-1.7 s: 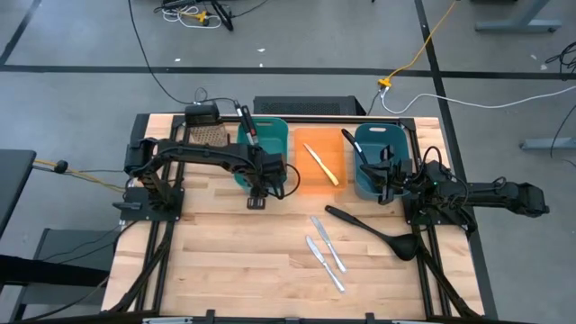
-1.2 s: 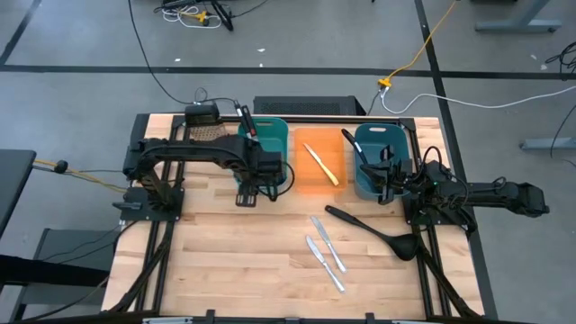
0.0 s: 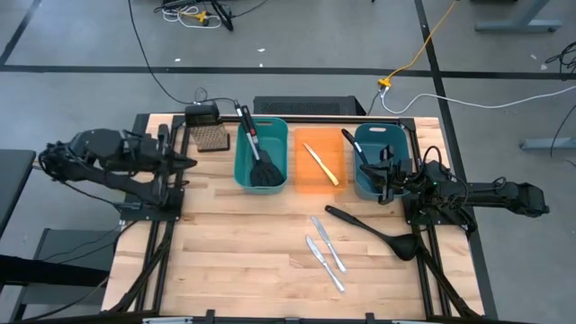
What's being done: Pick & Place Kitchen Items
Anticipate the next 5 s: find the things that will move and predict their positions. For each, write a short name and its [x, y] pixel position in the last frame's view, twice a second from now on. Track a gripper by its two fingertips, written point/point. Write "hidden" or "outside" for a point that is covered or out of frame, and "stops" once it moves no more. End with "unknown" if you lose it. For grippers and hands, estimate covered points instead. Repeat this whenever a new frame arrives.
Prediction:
robot's left gripper: [199, 163]/[199, 163] [211, 172]/[211, 172] [203, 170]/[203, 170] [215, 177]/[215, 177] [215, 177]/[216, 177] [215, 173]/[215, 174] stops
robot's right gripper: [360, 167]/[360, 166] [360, 167]/[360, 166] [360, 167]/[360, 166] [360, 167]/[360, 167] [359, 168]/[359, 167] [356, 165]/[356, 165] [339, 184]/[339, 184] [327, 240]/[331, 234] [318, 271]/[324, 266] [332, 265]/[339, 260] [336, 269]/[343, 265]

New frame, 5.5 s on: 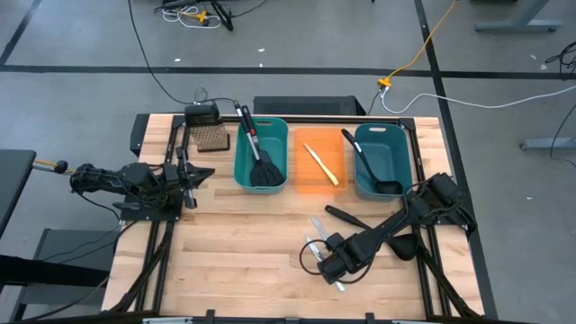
silver table knife: [328, 244] [327, 243] [326, 241] [326, 241] [325, 240] [323, 238] [321, 234] [316, 230] stops
robot's left gripper: [215, 169]/[216, 171] [215, 170]/[216, 171] [215, 170]/[216, 171] [216, 170]/[216, 171] [216, 170]/[216, 171] [216, 170]/[216, 171] [216, 179]/[216, 180] [237, 197]/[237, 198] [262, 207]/[262, 208] [279, 213]/[279, 213] [276, 200]/[276, 200]
robot's right gripper: [341, 267]/[348, 262] [342, 269]/[348, 264] [342, 261]/[345, 258] [340, 256]/[341, 256] [334, 256]/[340, 252] [334, 253]/[339, 247] [328, 238]/[329, 235] [322, 230]/[322, 228] stops

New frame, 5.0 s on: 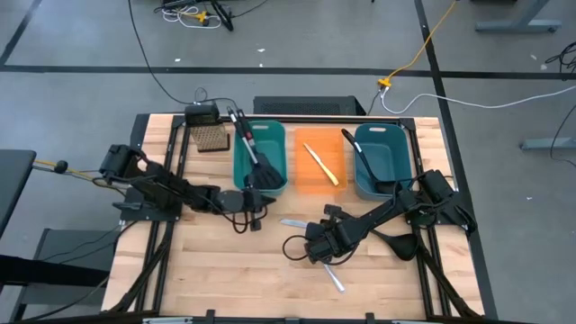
silver table knife: [313, 229] [313, 229] [311, 230] [306, 235] stops
robot's left gripper: [276, 200]/[276, 200] [278, 209]/[278, 209] [277, 230]/[277, 230] [272, 235]/[272, 235] stops
robot's right gripper: [319, 233]/[320, 230] [319, 233]/[320, 230] [318, 234]/[319, 232] [311, 241]/[311, 238] [308, 241]/[309, 238] [308, 241]/[308, 238] [307, 243]/[308, 237] [322, 247]/[323, 240] stops

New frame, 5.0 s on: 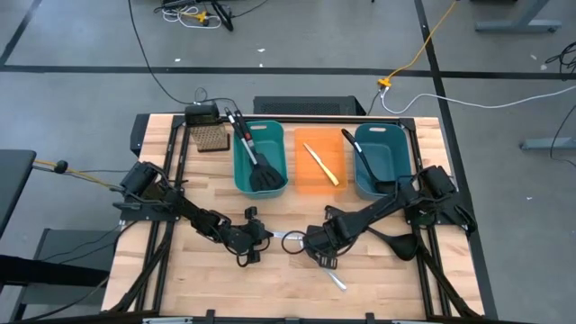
silver table knife: [303, 238] [303, 238] [303, 238] [303, 238] [304, 236] [303, 232] [299, 229] [295, 221] [303, 189] [326, 159] [329, 147]
robot's left gripper: [269, 235]/[269, 235] [269, 234]/[269, 234] [269, 234]/[269, 234] [270, 234]/[270, 235] [270, 235]/[269, 236] [267, 234]/[267, 235] [257, 228]/[257, 228] [236, 202]/[236, 202] [235, 195]/[235, 197] stops
robot's right gripper: [325, 249]/[326, 239] [325, 249]/[326, 239] [326, 245]/[327, 241] [326, 243]/[327, 239] [325, 240]/[326, 235] [326, 241]/[328, 236] [329, 239]/[331, 234] [322, 236]/[323, 230] [315, 204]/[317, 199] [334, 174]/[336, 170] [333, 159]/[335, 156]

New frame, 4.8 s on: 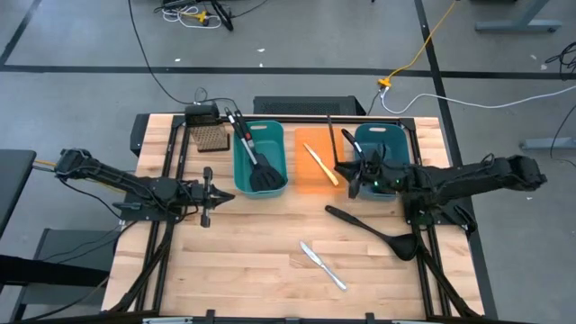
silver table knife: [334, 148] [320, 145] [319, 152] [318, 159] [318, 151] stops
robot's right gripper: [335, 168]/[336, 165] [329, 163]/[332, 161] [333, 170]/[337, 169] [327, 179]/[331, 177] [327, 169]/[331, 167] [327, 171]/[330, 169] [329, 175]/[332, 173] [325, 175]/[330, 173] [324, 171]/[333, 165] [331, 152]/[334, 149] [333, 175]/[333, 175]

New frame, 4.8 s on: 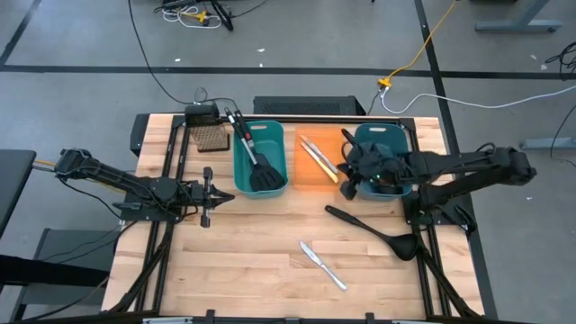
black serving spoon: [377, 234] [377, 234] [377, 234] [377, 234] [377, 234] [377, 234] [377, 234] [375, 238] [373, 240] [362, 230] [361, 208]
robot's right gripper: [337, 167]/[337, 166] [340, 178]/[340, 178] [345, 186]/[345, 185] [342, 214]/[345, 206] [353, 227]/[357, 219] [353, 228]/[358, 220] [356, 232]/[361, 224] [357, 234]/[362, 227] [357, 236]/[359, 233] [347, 232]/[348, 228] [345, 205]/[346, 201]

